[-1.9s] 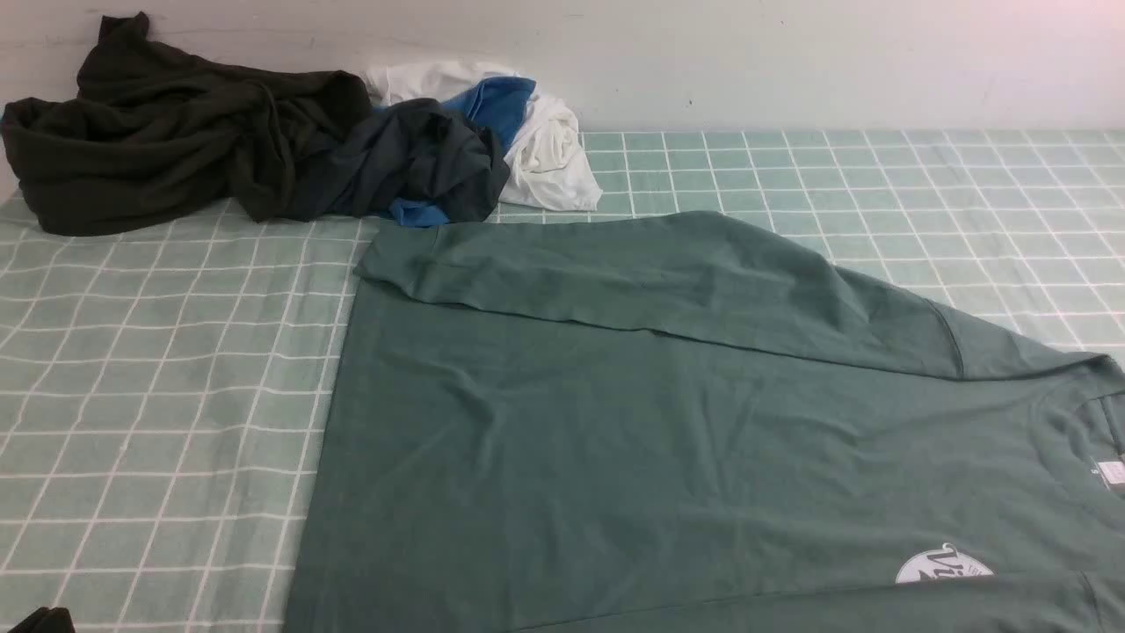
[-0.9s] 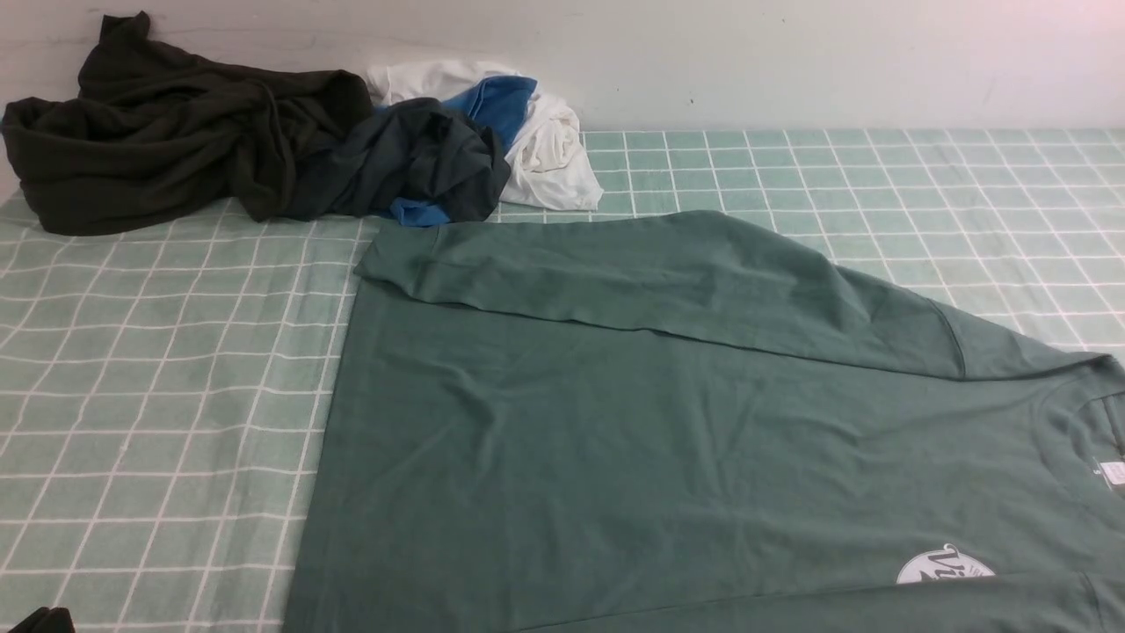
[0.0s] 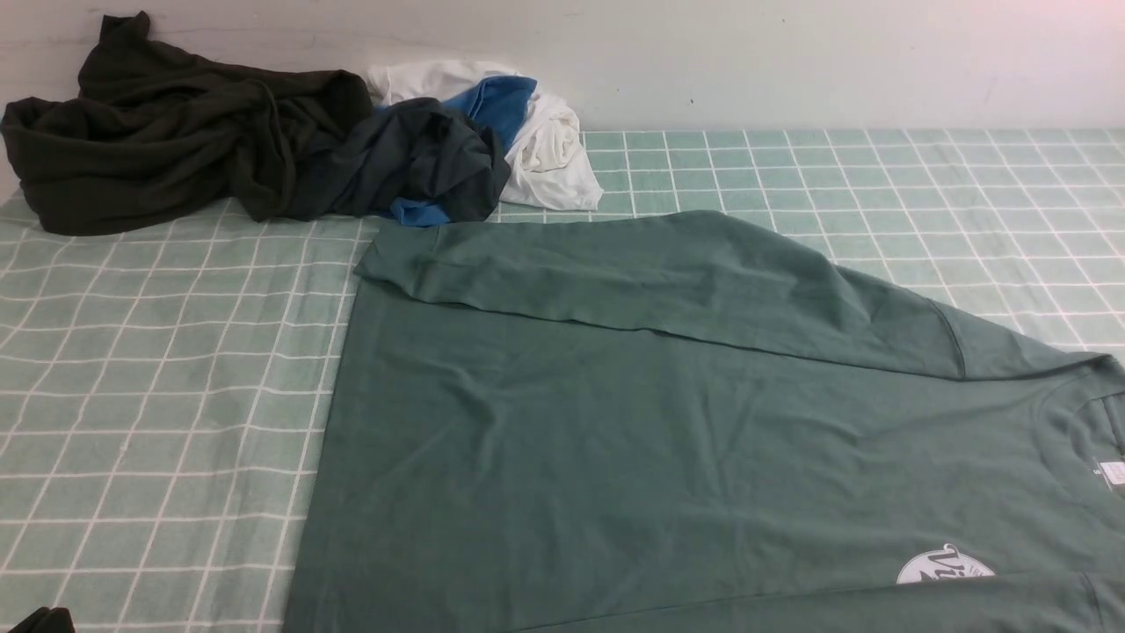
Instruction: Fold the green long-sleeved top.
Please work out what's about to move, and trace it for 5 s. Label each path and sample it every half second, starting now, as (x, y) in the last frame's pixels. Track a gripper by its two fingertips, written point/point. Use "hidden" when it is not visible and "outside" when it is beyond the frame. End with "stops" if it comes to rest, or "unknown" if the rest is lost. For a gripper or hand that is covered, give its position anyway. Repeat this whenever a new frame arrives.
robot's left gripper: (65, 629)/(65, 629) (63, 628)/(63, 628) (141, 624)/(141, 624) (138, 608)/(138, 608) (83, 559)/(83, 559) outside outside outside (426, 398)/(427, 399) (428, 376)/(430, 377) (400, 308)/(431, 329)
robot's right gripper: outside outside outside outside outside outside outside outside (1040, 610)/(1040, 610) (1072, 595)/(1072, 595) (1070, 539)/(1070, 539)

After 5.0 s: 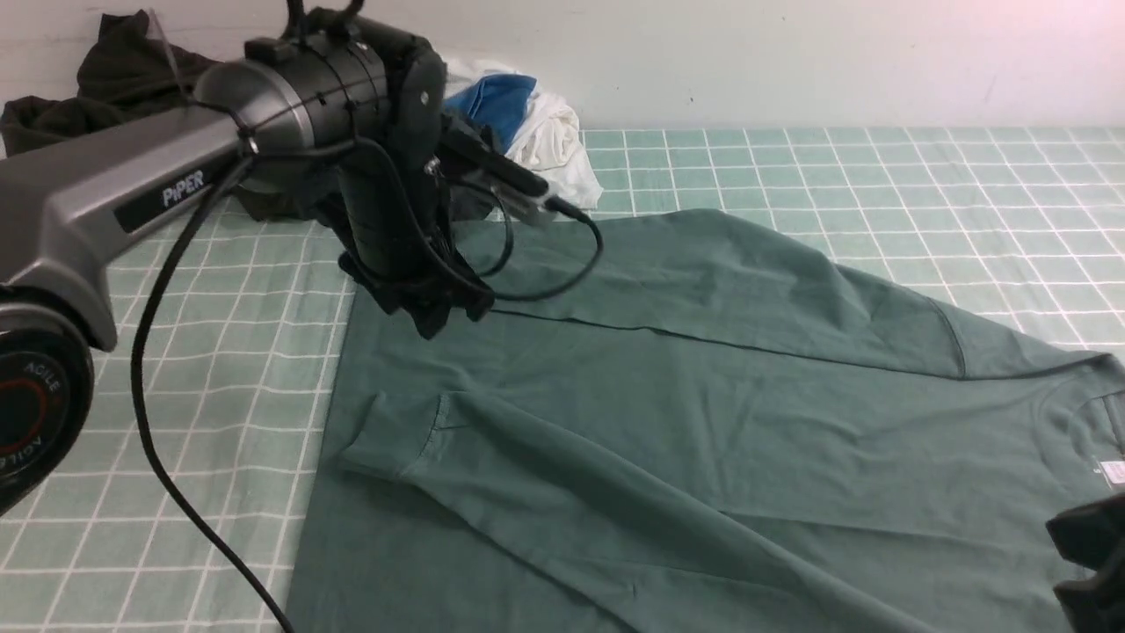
robot's left gripper: (400, 308)/(431, 329) (343, 256)/(385, 260) (363, 258)/(400, 260) (379, 253)/(382, 253) (430, 170)/(433, 171) (341, 284)/(344, 285) (320, 595)/(323, 597) (321, 603)/(342, 624) outside outside outside
robot's right gripper: (1070, 539)/(1070, 539) (1048, 482)/(1048, 482) (1022, 509)/(1022, 509) (1021, 514)/(1021, 514) (1016, 504)/(1016, 504) (1065, 485)/(1065, 485) (1040, 539)/(1040, 539) (1083, 619)/(1083, 619) (1057, 585)/(1057, 585) stops

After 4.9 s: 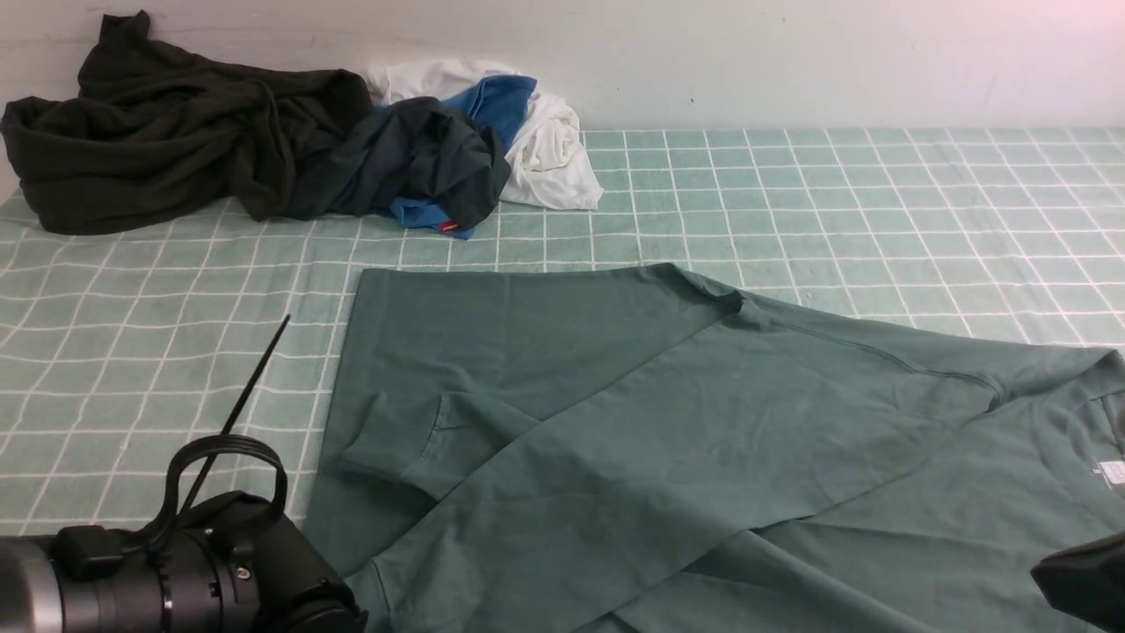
green long-sleeved top: (703, 471) (703, 471) (703, 471) (703, 471) (708, 441) (712, 410) (717, 380) (714, 383) (711, 386) (708, 386) (700, 363)
robot's left gripper: outside outside outside outside outside (312, 591)/(312, 591) (327, 241)/(327, 241) (411, 324)/(416, 328) (414, 363)/(444, 386) (429, 361)/(431, 362) (364, 210)/(366, 211)
robot's right gripper: (1056, 583)/(1056, 583) (1064, 599)/(1064, 599) outside outside outside (954, 507)/(954, 502) (915, 264)/(917, 261) (865, 295)/(867, 293) (865, 294)/(867, 291) (865, 294)/(867, 291) (852, 253)/(854, 250)

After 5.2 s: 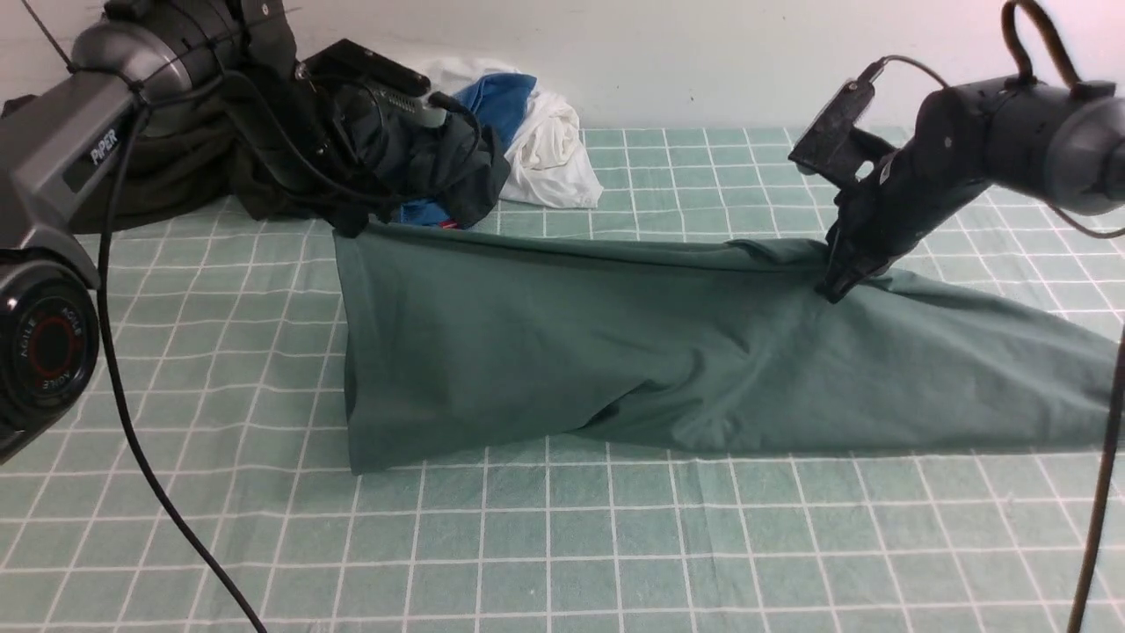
green long-sleeved top: (696, 348) (707, 362) (707, 362) (707, 364) (707, 366) (709, 367) (728, 360) (686, 348) (577, 366) stops
robot's left gripper: (355, 224)/(357, 225) (345, 216)/(364, 227) (484, 291)/(485, 291) (347, 429)/(347, 429) (343, 401)/(343, 401) (423, 436)/(423, 436) (349, 458)/(349, 458) (273, 231)/(273, 231) (112, 307)/(112, 307) (71, 379)/(71, 379) (25, 471)/(25, 471)
robot's right gripper: (838, 264)/(841, 261) (831, 233)/(864, 211) (948, 259)/(997, 245) (1068, 346)/(1123, 345) (1088, 390)/outside (1082, 398)/(1106, 400) outside (941, 124)/(945, 122) (454, 270)/(458, 268) (445, 252)/(494, 224) (470, 337)/(516, 304)

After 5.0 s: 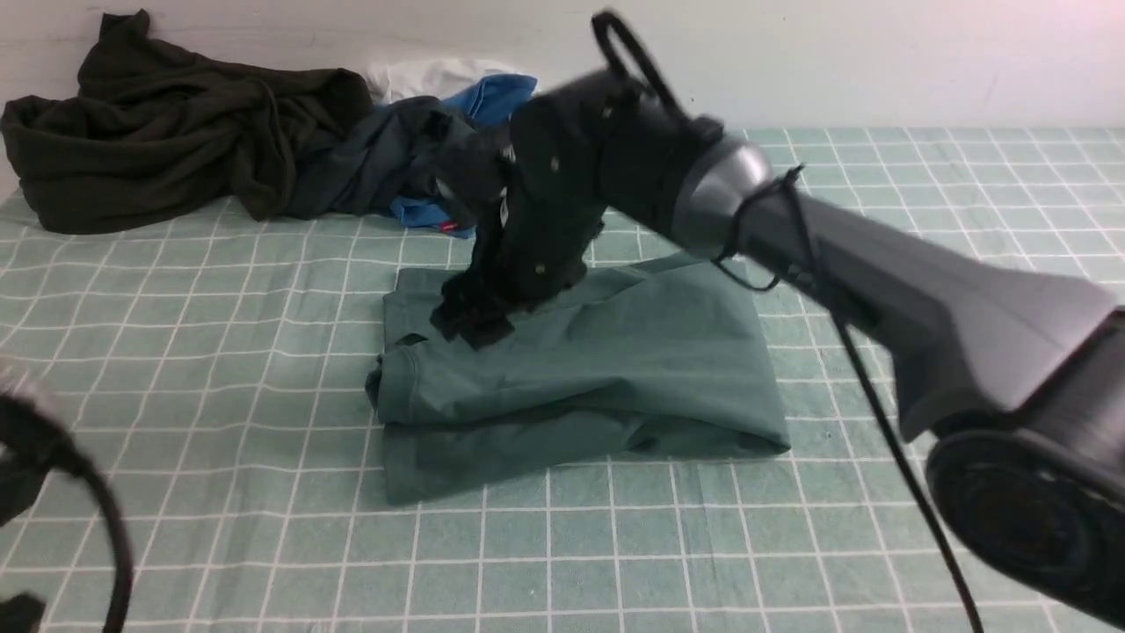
robot's left gripper: (25, 471)/(25, 471) outside outside outside outside outside outside outside outside outside (6, 621)/(6, 621)
robot's right gripper: (470, 337)/(516, 304) (476, 87)/(514, 61) (793, 163)/(793, 162) (993, 265)/(993, 265) (986, 293)/(986, 293) outside outside stops

